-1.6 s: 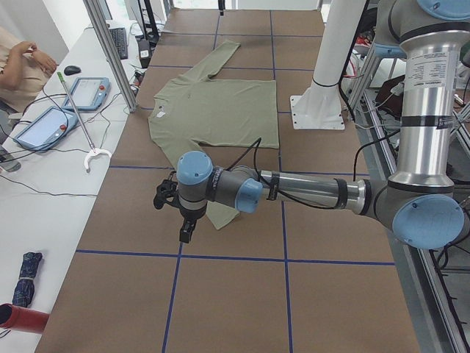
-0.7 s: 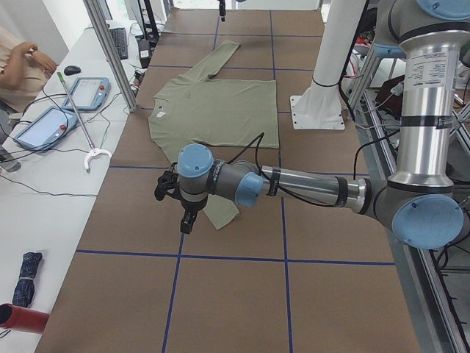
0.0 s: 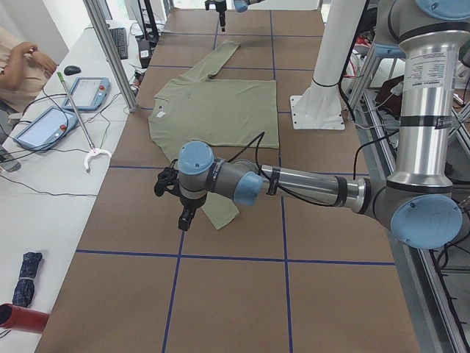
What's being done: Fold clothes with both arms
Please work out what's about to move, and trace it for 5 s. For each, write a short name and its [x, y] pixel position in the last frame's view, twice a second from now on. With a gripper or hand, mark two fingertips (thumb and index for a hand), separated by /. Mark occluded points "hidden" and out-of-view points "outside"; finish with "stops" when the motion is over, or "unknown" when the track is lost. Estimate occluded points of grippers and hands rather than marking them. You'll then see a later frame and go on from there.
robot's right gripper: [225, 32]/[225, 27] [223, 38]/[226, 33] [224, 40]/[227, 35] [225, 42]/[228, 38] [227, 44]/[229, 40] [227, 44]/[228, 42] [226, 42]/[226, 42] [221, 41]/[221, 41] [207, 52]/[207, 52] [189, 77]/[190, 77] [189, 105]/[189, 105]

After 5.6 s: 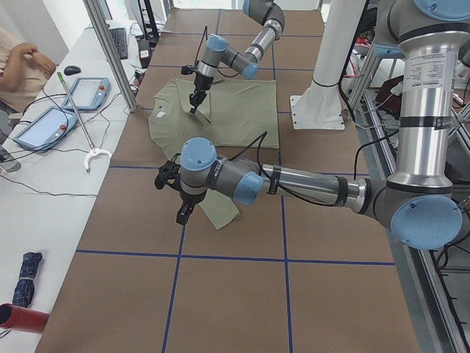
hand on the right: [49, 68]/[55, 70] [50, 66]/[57, 67] [50, 65]/[58, 65] [51, 63]/[58, 64] [51, 62]/[59, 63] [53, 60]/[60, 60] [54, 59]/[62, 59] [55, 59]/[63, 60] [56, 60]/[64, 60] [43, 49]/[47, 48] [26, 36]/[26, 33]
robot's left gripper: [184, 220]/[196, 198] [185, 221]/[197, 199] [193, 215]/[203, 194] [199, 226]/[204, 204] [208, 229]/[210, 208] [211, 231]/[213, 212] [215, 230]/[217, 213] [217, 231]/[218, 215] [217, 230]/[219, 218] [218, 222]/[218, 221] [213, 196]/[213, 196]
robot's right gripper: [193, 113]/[193, 113] [188, 117]/[190, 117] [182, 116]/[191, 113] [182, 91]/[191, 90] [188, 56]/[197, 56] [191, 47]/[200, 47] [192, 47]/[201, 47] [192, 47]/[201, 47] [192, 47]/[201, 47] [192, 47]/[201, 47] [193, 42]/[202, 43]

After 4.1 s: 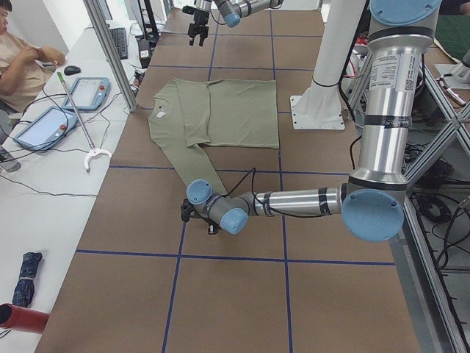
olive green long-sleeve shirt: [210, 123] [210, 122] [210, 122] [210, 120] [211, 117] [213, 114] stops
hand on the right: [56, 60]/[64, 60] [39, 46]/[43, 45] [23, 33]/[21, 30] [10, 24]/[6, 19] [10, 24]/[6, 18] [10, 24]/[7, 18] [10, 24]/[7, 18] [10, 24]/[7, 18] [10, 22]/[7, 16] [9, 20]/[8, 12] [9, 19]/[8, 10]
robot's left gripper: [217, 230]/[219, 218] [217, 219]/[217, 218] [211, 188]/[212, 187] [198, 132]/[198, 131] [188, 85]/[188, 85] [192, 74]/[192, 73] [199, 71]/[199, 70] [206, 65]/[206, 65] [207, 66]/[208, 55] [213, 62]/[212, 46] [217, 76]/[218, 61]
robot's right gripper: [192, 47]/[201, 47] [192, 46]/[201, 47] [193, 39]/[202, 40] [197, 30]/[206, 32] [197, 25]/[207, 27] [199, 21]/[207, 23] [200, 21]/[209, 23] [200, 21]/[209, 22] [200, 21]/[209, 22] [200, 24]/[208, 25] [215, 42]/[223, 42]

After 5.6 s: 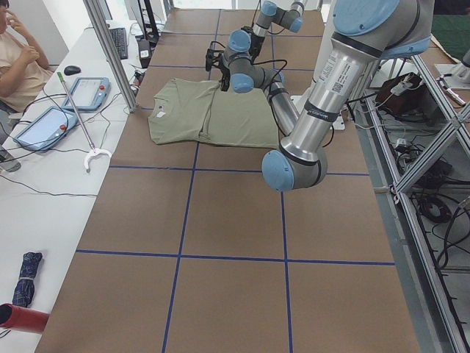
hand on the right: [9, 20]/[7, 11] [9, 19]/[8, 10] [9, 19]/[8, 10] [9, 20]/[7, 12] [9, 21]/[7, 13] [13, 23]/[11, 15] [19, 25]/[19, 17] [26, 26]/[26, 19] [27, 27]/[26, 20] [27, 27]/[26, 21] [38, 31]/[39, 26]
robot's left gripper: [222, 89]/[224, 73] [222, 94]/[223, 78] [222, 95]/[223, 78] [222, 95]/[223, 79] [221, 96]/[223, 80] [222, 96]/[223, 80] [222, 98]/[223, 82] [238, 121]/[234, 106] [262, 138]/[256, 125] [278, 146]/[271, 136] [281, 150]/[275, 140]
robot's right gripper: [244, 66]/[251, 64] [261, 79]/[268, 75] [267, 83]/[273, 79] [269, 84]/[276, 79] [270, 84]/[276, 80] [272, 85]/[275, 82] [273, 82]/[273, 82] stops

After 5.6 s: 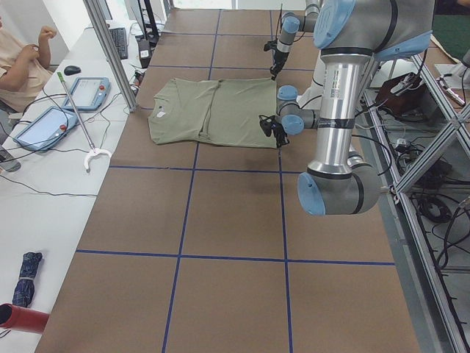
olive green long-sleeve shirt: [214, 113] [215, 111] [222, 110] [223, 110] [216, 112] [210, 113] [204, 113] [201, 113] stops
hand on the right: [50, 36]/[56, 32] [52, 38]/[58, 35] [54, 40]/[60, 37] [55, 41]/[61, 39] [56, 42]/[62, 40] [56, 42]/[63, 41] [56, 42]/[63, 42] stops
robot's left gripper: [279, 148]/[278, 146] [280, 141]/[280, 141] [297, 127]/[296, 127] [298, 119]/[298, 119] [267, 111]/[267, 111] [228, 119]/[228, 119] [199, 126]/[199, 125] [182, 133]/[182, 132] [174, 140]/[174, 140] stops
robot's right gripper: [274, 80]/[274, 80] [274, 80]/[274, 79] [279, 73]/[279, 73] [278, 66]/[278, 66] [259, 60]/[259, 59] [230, 62]/[231, 62] [206, 66]/[206, 66] [193, 72]/[194, 72] [190, 77]/[191, 77] [189, 79]/[189, 78] [186, 77]/[187, 77]

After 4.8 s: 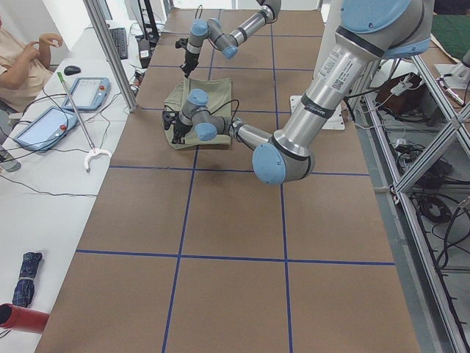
hand on the right: [54, 44]/[61, 44] [54, 45]/[61, 45] [54, 46]/[61, 46] [54, 47]/[62, 47] [54, 47]/[62, 48] [54, 48]/[62, 50] [54, 52]/[62, 53] [51, 53]/[57, 54] [48, 54]/[53, 56] stops
robot's left gripper: [174, 143]/[174, 143] [174, 143]/[174, 143] [175, 144]/[174, 143] [175, 144]/[175, 143] [175, 144]/[175, 143] [176, 142]/[175, 137] [181, 137]/[181, 131] stops
robot's right gripper: [188, 78]/[188, 78] [185, 77]/[185, 76] [182, 75]/[182, 74] [182, 76]/[182, 76] [182, 77]/[182, 77] [179, 77]/[185, 75] [197, 71]/[204, 69] [213, 74]/[223, 73] [218, 79]/[228, 78] [222, 82]/[230, 80] [225, 81]/[227, 81]

